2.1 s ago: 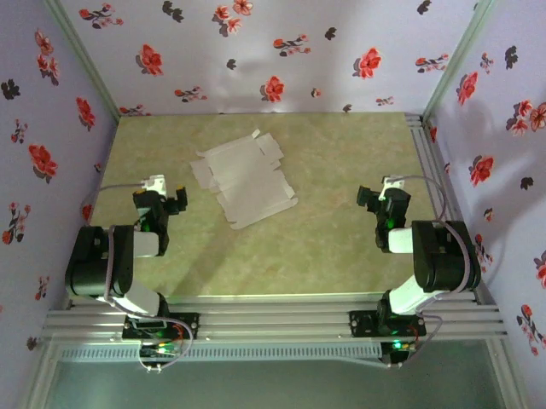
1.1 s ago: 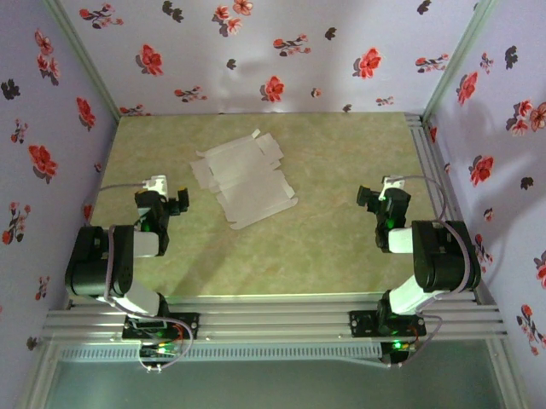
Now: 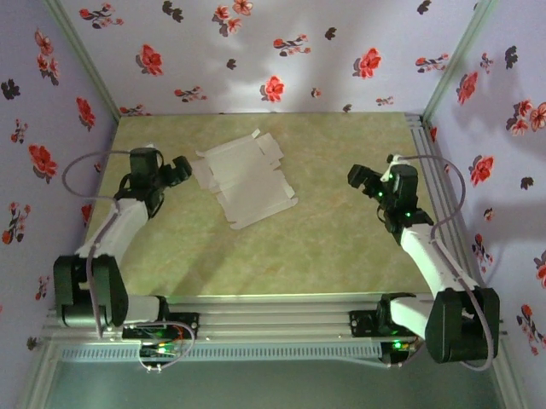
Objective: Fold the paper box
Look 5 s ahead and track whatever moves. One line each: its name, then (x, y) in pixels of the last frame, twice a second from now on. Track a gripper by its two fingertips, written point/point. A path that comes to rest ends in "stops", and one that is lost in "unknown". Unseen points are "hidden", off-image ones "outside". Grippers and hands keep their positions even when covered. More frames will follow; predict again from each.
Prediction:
white and pink paper box: (245, 179) (245, 179) (245, 179) (245, 179) (245, 179) (245, 179) (245, 179) (245, 179) (250, 177) (276, 183) (285, 204)
robot's left gripper: (155, 177)/(182, 164) (172, 181)/(189, 166) (177, 176)/(191, 163) (185, 176)/(197, 165) (188, 178)/(200, 167) (190, 179)/(200, 169) (195, 179)/(203, 171) (199, 176)/(203, 171) (205, 170)/(206, 169) (237, 154)/(237, 154) (256, 165)/(256, 165)
robot's right gripper: (356, 169)/(381, 180) (342, 182)/(364, 192) (333, 188)/(356, 197) (329, 191)/(353, 199) (324, 187)/(348, 195) (321, 186)/(345, 194) (322, 186)/(345, 194) (322, 186)/(345, 194) (322, 187)/(346, 195) (316, 163)/(343, 159) (309, 162)/(333, 152)

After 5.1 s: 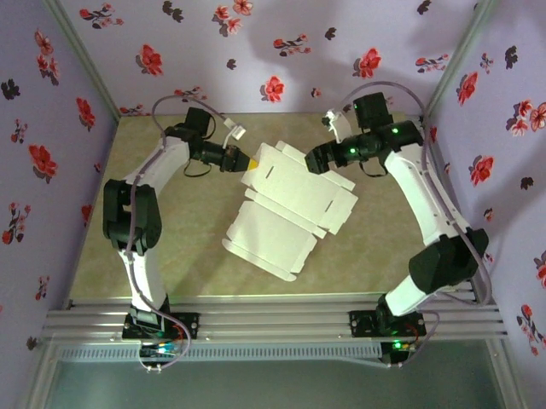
white and pink paper box: (287, 208) (286, 218) (286, 220) (286, 221) (285, 223) (282, 224) stops
robot's left gripper: (257, 165)/(257, 166) (259, 174)/(259, 174) (261, 175)/(261, 175) (262, 175)/(262, 175) (262, 175)/(262, 176) (264, 176)/(264, 176) (265, 177)/(265, 177) (265, 177)/(265, 177) (265, 178)/(265, 178) (265, 176)/(266, 177) (261, 175)/(265, 177)
robot's right gripper: (307, 164)/(329, 155) (299, 168)/(318, 162) (297, 171)/(312, 166) (303, 174)/(312, 172) (306, 179)/(311, 177) (305, 184)/(307, 183) (305, 188)/(307, 187) (303, 191)/(308, 188) (305, 191)/(309, 188) (306, 190)/(306, 189) (303, 191)/(303, 191)

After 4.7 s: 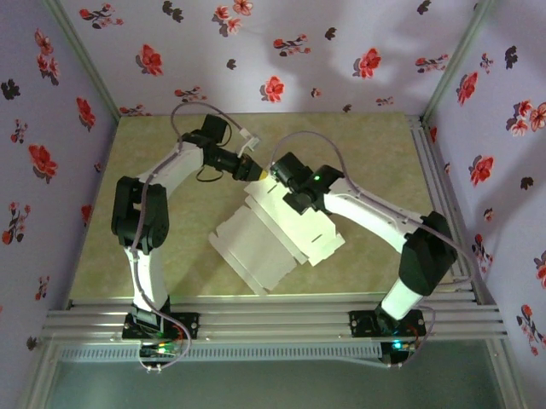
white and pink paper box: (277, 227) (284, 229) (291, 232) (295, 233) (297, 233) (299, 233) (299, 234) (297, 235) (296, 235) (294, 240) (298, 244)
robot's left gripper: (266, 175)/(267, 176) (246, 174)/(253, 175) (244, 202)/(254, 200) (249, 199)/(260, 196) (259, 201)/(269, 198) (259, 204)/(270, 200) (250, 200)/(262, 196) (250, 186)/(258, 187) (259, 188)/(263, 190) (260, 195)/(260, 195) (261, 203)/(261, 203)

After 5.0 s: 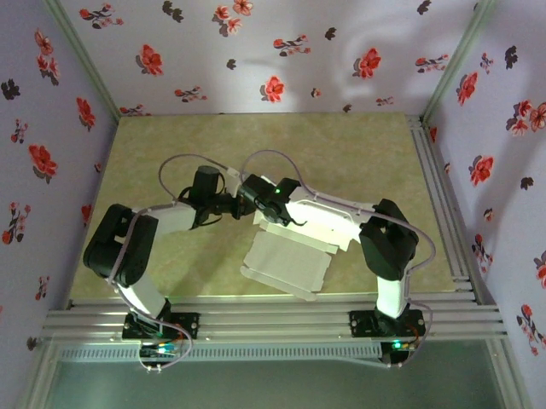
white and pink paper box: (298, 244) (301, 249) (304, 253) (307, 252) (309, 249) (310, 246) (305, 246) (300, 247) (293, 247) (279, 245) (277, 246)
robot's left gripper: (261, 203)/(261, 203) (263, 211)/(263, 211) (266, 215)/(266, 215) (266, 213)/(266, 214) (272, 210)/(272, 210) (278, 207)/(278, 207) (278, 204)/(278, 204) (280, 201)/(280, 201) (282, 202)/(282, 202) (282, 207)/(282, 207) (282, 208)/(282, 208)
robot's right gripper: (297, 193)/(297, 192) (298, 198)/(298, 198) (297, 202)/(299, 198) (289, 207)/(301, 196) (305, 181)/(321, 178) (316, 188)/(326, 189) (311, 195)/(320, 198) (308, 199)/(318, 201) (306, 203)/(315, 204) (303, 205)/(312, 206) (300, 204)/(310, 207)

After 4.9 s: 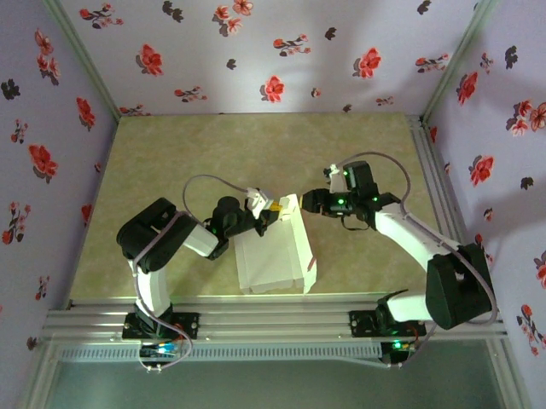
robot's left gripper: (282, 208)/(282, 208) (282, 209)/(282, 209) (280, 210)/(282, 212) (274, 204)/(277, 208) (260, 183)/(265, 188) (268, 177)/(273, 181) (274, 191)/(278, 195) (273, 193)/(276, 198) (272, 173)/(276, 177) (278, 180)/(282, 185) (280, 196)/(283, 201)
robot's right gripper: (301, 203)/(311, 206) (296, 209)/(306, 210) (296, 209)/(305, 211) (294, 209)/(303, 210) stops

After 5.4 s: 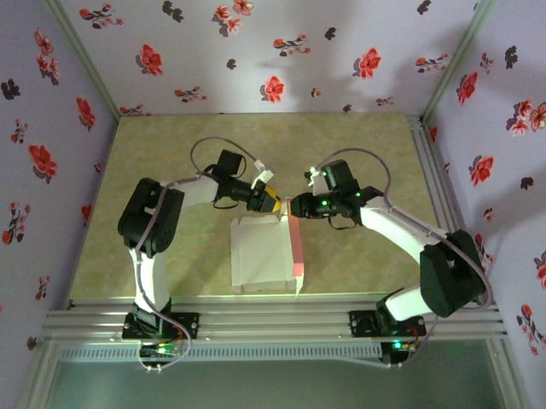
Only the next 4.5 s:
white and pink paper box: (270, 246) (270, 246) (270, 246) (267, 243) (264, 238) (260, 234) (261, 232) (264, 233) (275, 234) (293, 235)
robot's left gripper: (280, 201)/(282, 206) (282, 202)/(283, 207) (284, 207)/(285, 214) (287, 206)/(289, 211) (288, 203)/(291, 209) (290, 201)/(293, 207) (290, 199)/(293, 204) (285, 197)/(288, 202) (279, 196)/(283, 200) (278, 196)/(282, 201)
robot's right gripper: (291, 210)/(299, 210) (290, 210)/(298, 210) (291, 209)/(298, 210) (291, 209)/(298, 210) (291, 207)/(299, 208) (292, 205)/(302, 206) (289, 199)/(299, 202) (282, 194)/(293, 197) (278, 189)/(287, 194) (274, 186)/(283, 192)

